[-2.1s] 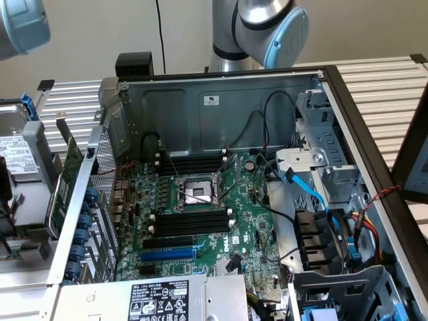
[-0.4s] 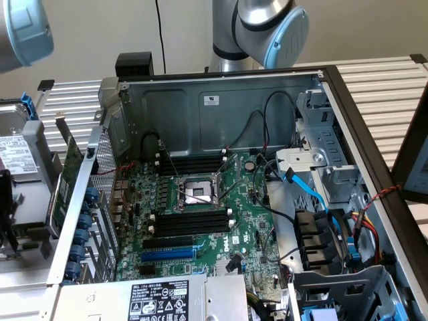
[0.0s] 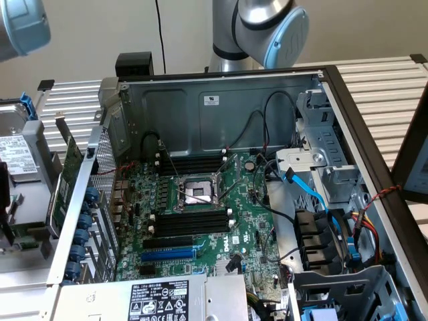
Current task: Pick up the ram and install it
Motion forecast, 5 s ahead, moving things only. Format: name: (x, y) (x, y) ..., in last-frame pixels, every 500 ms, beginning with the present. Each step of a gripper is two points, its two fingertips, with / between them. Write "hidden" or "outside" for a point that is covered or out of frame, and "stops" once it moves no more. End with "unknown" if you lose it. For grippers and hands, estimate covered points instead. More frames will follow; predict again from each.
green RAM stick: (0, 246) (0, 237) (0, 226) (0, 210) (0, 197) (0, 183) (0, 168) (2, 152) (6, 136) (16, 120) (28, 106)
black two-finger gripper: (10, 244)/(11, 240) (4, 233)/(5, 230) (0, 222)/(0, 218) (0, 207)/(0, 204) (0, 194)/(0, 191) (1, 182)/(2, 178) (5, 167)/(7, 163) (10, 150)/(12, 147) (17, 133)/(18, 130) (27, 117)/(28, 113) (39, 103)/(41, 100)

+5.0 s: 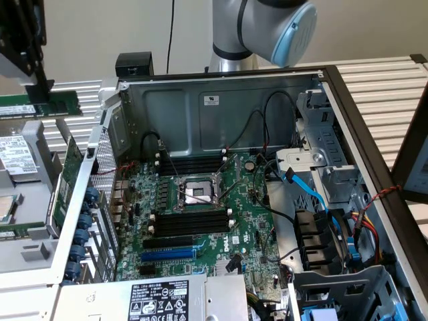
green RAM stick: (28, 106) (45, 103) (62, 102) (80, 102) (99, 105) (118, 110) (136, 114) (152, 117) (165, 117) (173, 118) (174, 121)
black two-finger gripper: (39, 103)/(41, 100) (58, 101)/(59, 97) (75, 99)/(77, 95) (93, 98)/(95, 95) (112, 102)/(113, 99) (131, 107)/(132, 104) (149, 111)/(150, 108) (166, 114)/(166, 111) (178, 114)/(179, 111) (186, 116)/(187, 112) (187, 118)/(187, 115)

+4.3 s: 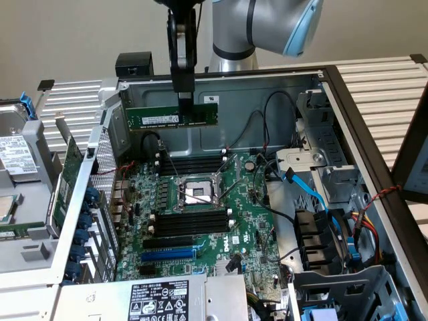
green RAM stick: (173, 117) (173, 120) (174, 123) (175, 125) (176, 127) (178, 129) (179, 131) stops
black two-finger gripper: (186, 114)/(187, 111) (187, 117)/(187, 114) (187, 120)/(188, 117) (188, 123)/(188, 119) (189, 125)/(189, 122) (191, 127)/(191, 124) (192, 130)/(192, 126) stops

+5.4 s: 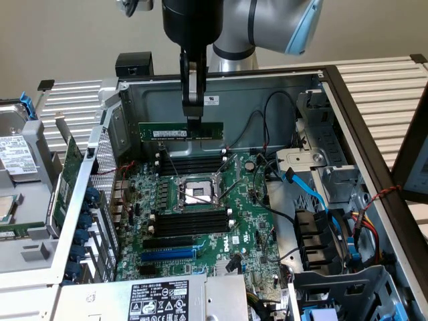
green RAM stick: (181, 132) (181, 133) (181, 135) (182, 136) (182, 142) (184, 148) (186, 153) (187, 159) (188, 164) (189, 168) (189, 172)
black two-finger gripper: (195, 130)/(195, 127) (194, 132)/(194, 128) (194, 133)/(194, 130) (195, 135)/(195, 132) (195, 140)/(195, 137) (197, 146)/(197, 143) (198, 151)/(198, 148) (199, 157)/(199, 153) (201, 162)/(201, 159) (201, 167)/(201, 163) (201, 171)/(201, 168)

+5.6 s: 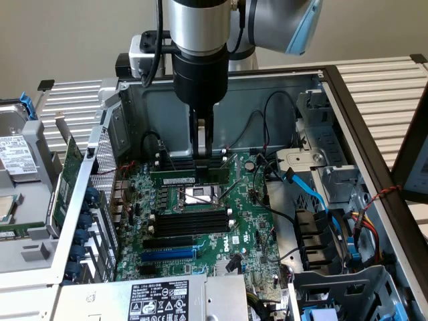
green RAM stick: (190, 178) (191, 181) (191, 185) (192, 189) (192, 191) (192, 194) (192, 196) (192, 197) (191, 198) (191, 200) (191, 202)
black two-finger gripper: (201, 177)/(201, 173) (202, 180)/(202, 177) (203, 184)/(203, 180) (203, 187)/(203, 184) (204, 190)/(204, 187) (204, 193)/(204, 189) (204, 194)/(204, 191) (204, 196)/(204, 192) (203, 197)/(203, 194) (203, 199)/(203, 195) (203, 201)/(203, 198)

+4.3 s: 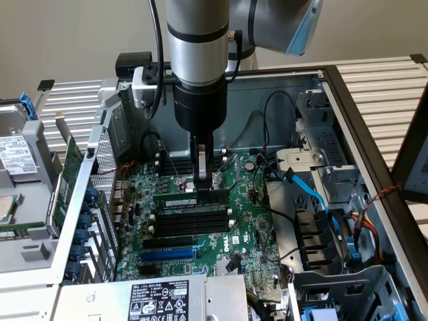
green RAM stick: (191, 199) (191, 201) (191, 204) (191, 206) (191, 208) (191, 210) (190, 211) stops
black two-finger gripper: (203, 198)/(203, 195) (203, 200)/(203, 197) (203, 202)/(203, 199) (203, 204)/(203, 201) (203, 207)/(203, 203) (202, 208)/(202, 205) (202, 210)/(202, 206) (202, 211)/(202, 208) stops

